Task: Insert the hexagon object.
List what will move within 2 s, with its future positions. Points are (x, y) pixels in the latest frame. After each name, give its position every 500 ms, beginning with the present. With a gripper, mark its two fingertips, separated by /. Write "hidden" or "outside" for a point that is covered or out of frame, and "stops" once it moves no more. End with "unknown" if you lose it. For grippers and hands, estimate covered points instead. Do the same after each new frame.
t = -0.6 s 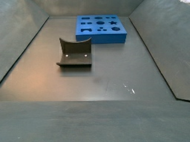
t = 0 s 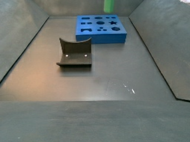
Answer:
green hexagonal peg: (109, 1) (114, 10) (117, 17) (118, 23) (116, 28)
robot gripper: outside (109, 6)/(120, 8) (112, 14)/(123, 16) (113, 20)/(124, 22) (112, 25)/(121, 28)

